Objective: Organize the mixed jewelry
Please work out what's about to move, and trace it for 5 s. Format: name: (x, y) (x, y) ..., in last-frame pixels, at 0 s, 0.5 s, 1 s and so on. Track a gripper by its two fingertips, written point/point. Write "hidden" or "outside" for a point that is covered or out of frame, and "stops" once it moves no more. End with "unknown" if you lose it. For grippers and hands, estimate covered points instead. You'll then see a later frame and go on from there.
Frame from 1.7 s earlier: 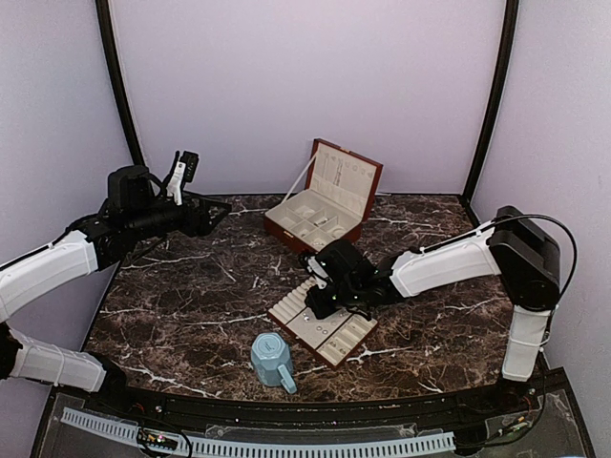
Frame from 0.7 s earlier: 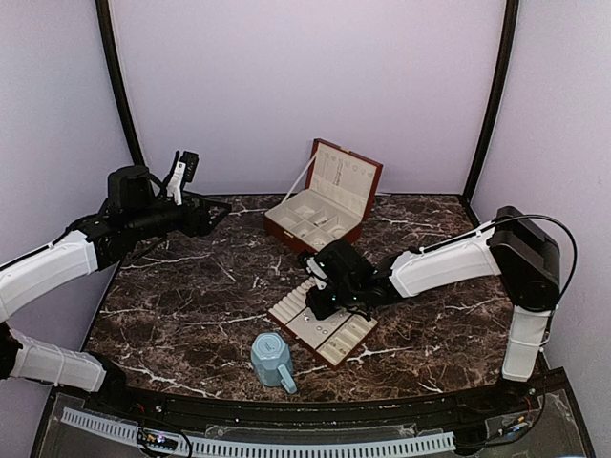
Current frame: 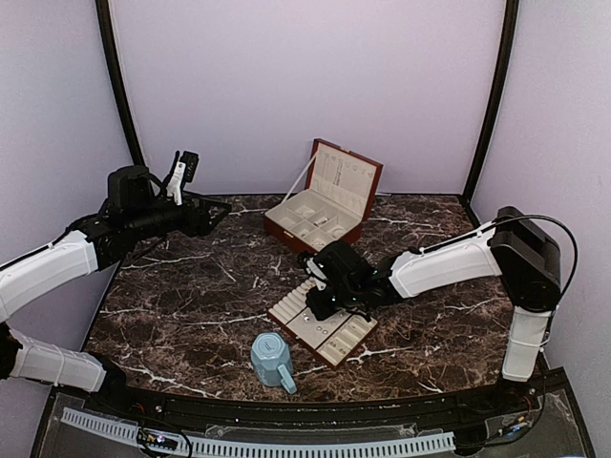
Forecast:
robot's right gripper: (308, 304)/(311, 302) (308, 304)/(311, 303) (309, 304)/(311, 303) (310, 305)/(312, 303) (309, 304)/(311, 303) (309, 304)/(311, 303) (311, 292)/(314, 290) (312, 322)/(315, 320) (311, 332)/(315, 330) stops

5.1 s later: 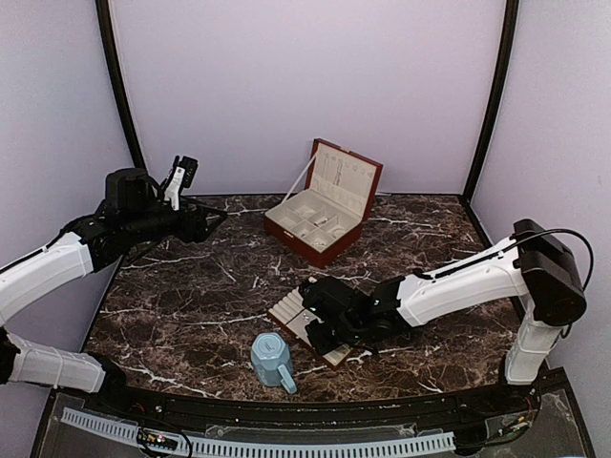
robot's left gripper: (206, 206)/(226, 215) (206, 206)/(226, 215) (205, 205)/(225, 214) (205, 206)/(225, 215) (205, 206)/(225, 215) (205, 206)/(225, 215) (205, 206)/(225, 215) (205, 206)/(225, 215) (201, 203)/(222, 212) (190, 200)/(214, 210) (189, 200)/(214, 211)
robot's right gripper: (312, 335)/(315, 334) (311, 337)/(314, 335) (305, 339)/(311, 336) (302, 340)/(317, 332) (306, 324)/(313, 322) (308, 333)/(309, 333) (308, 338)/(309, 337) (307, 337)/(308, 337) (309, 306)/(325, 301) (383, 285)/(401, 284) (395, 300)/(410, 297)

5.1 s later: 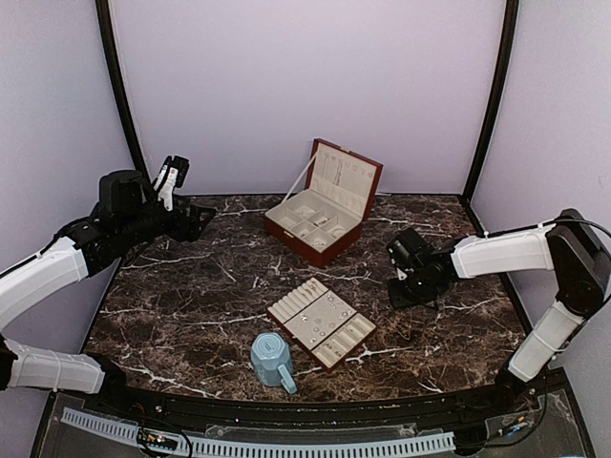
thin chain necklace: (403, 325) (403, 325) (403, 325) (403, 325) (403, 325) (395, 315) (380, 295) (374, 288) (373, 286) (374, 282) (356, 270)
robot's left gripper: (189, 201)/(214, 211) (191, 201)/(215, 212) (191, 201)/(215, 212) (191, 201)/(215, 212) (194, 203)/(218, 214) (246, 218)/(260, 234) (337, 243)/(347, 260) (357, 259)/(366, 274) (364, 261)/(372, 275) (372, 268)/(374, 272) (354, 257)/(354, 258)
robot's right gripper: (392, 300)/(406, 298) (386, 304)/(396, 302) (384, 307)/(392, 305) (381, 302)/(382, 302) (383, 301)/(383, 301) (382, 278)/(383, 278) (380, 264)/(381, 264) (377, 259)/(378, 259) (377, 259)/(377, 259) (377, 256)/(378, 256) (371, 262)/(375, 262)

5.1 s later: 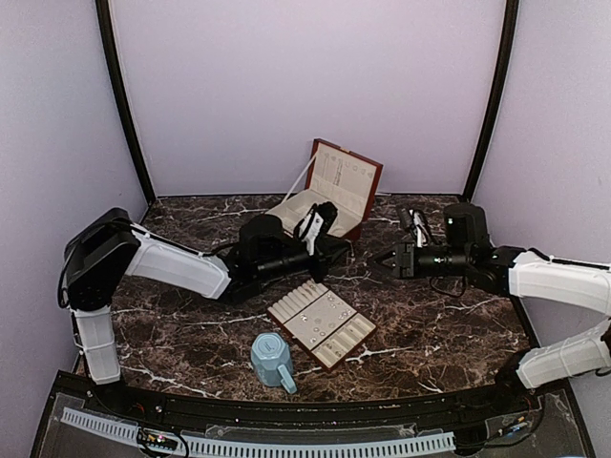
thin chain necklace: (351, 267) (331, 263) (326, 261) (338, 266) (324, 261) (335, 261) (338, 263) (323, 264) (328, 264) stops
robot's left gripper: (351, 244)/(351, 245) (340, 229)/(341, 230) (340, 236)/(340, 237) (338, 234)/(338, 235) (338, 232)/(338, 233) (338, 228)/(338, 229) stops
robot's right gripper: (368, 261)/(376, 262) (363, 248)/(372, 247) (349, 242)/(354, 238) (340, 243)/(343, 240) (335, 246)/(339, 243) (335, 243)/(338, 239) (337, 240)/(339, 236) (333, 245)/(335, 241) (327, 244)/(330, 240) (325, 244)/(327, 239) (322, 243)/(323, 240)

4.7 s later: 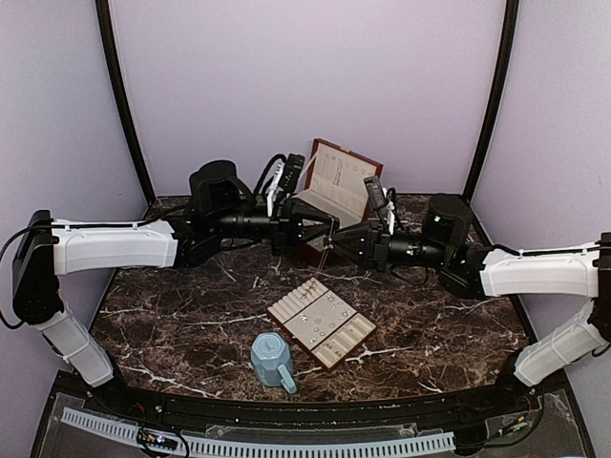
thin chain necklace: (321, 264) (334, 260) (331, 260) (345, 250) (353, 243) (348, 242) (355, 243) (361, 243) (350, 237) (332, 227) (322, 221)
red-brown jewelry box: (323, 206) (323, 206) (323, 206) (323, 206) (323, 206) (323, 206) (323, 206) (322, 204) (312, 207) (289, 222) (278, 231)
robot's left gripper: (338, 224)/(338, 225) (336, 224)/(336, 224) (330, 220)/(330, 220) (322, 220)/(323, 230) (286, 199)/(301, 212) (263, 195)/(282, 198) (268, 198)/(285, 200) (275, 209)/(278, 210) (260, 221)/(262, 221) (231, 244)/(233, 245) (221, 253)/(233, 255)
robot's right gripper: (324, 243)/(326, 240) (322, 243)/(324, 242) (326, 245)/(326, 245) (334, 225)/(335, 225) (357, 199)/(357, 199) (360, 201)/(360, 201) (357, 207)/(357, 207) (355, 208)/(355, 208) (354, 201)/(355, 201) (340, 188)/(341, 187) (322, 192)/(323, 191)

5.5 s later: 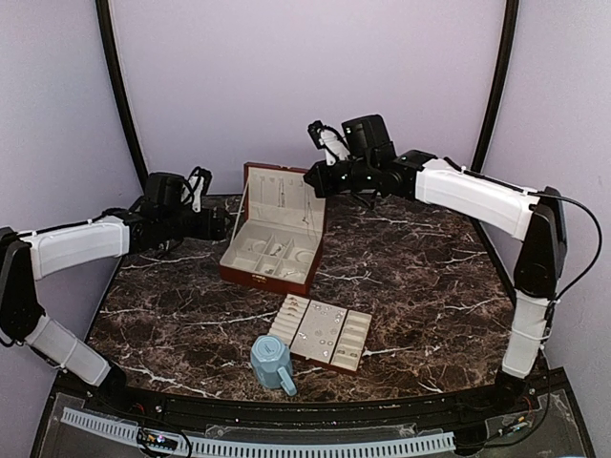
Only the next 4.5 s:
thin chain necklace: (308, 212) (301, 204) (303, 198) (300, 194) (297, 192) stops
robot's left gripper: (205, 217)/(232, 220) (180, 192)/(205, 193) (208, 197)/(225, 201) (208, 193)/(226, 198) (208, 193)/(226, 198) stops
robot's right gripper: (305, 179)/(305, 179) (300, 159)/(301, 159) (301, 153)/(302, 153) (298, 149)/(299, 149) (296, 141)/(297, 140) (295, 138)/(296, 137) (295, 136)/(296, 136) (295, 133)/(296, 133) (295, 139)/(296, 139) (294, 149)/(294, 149)

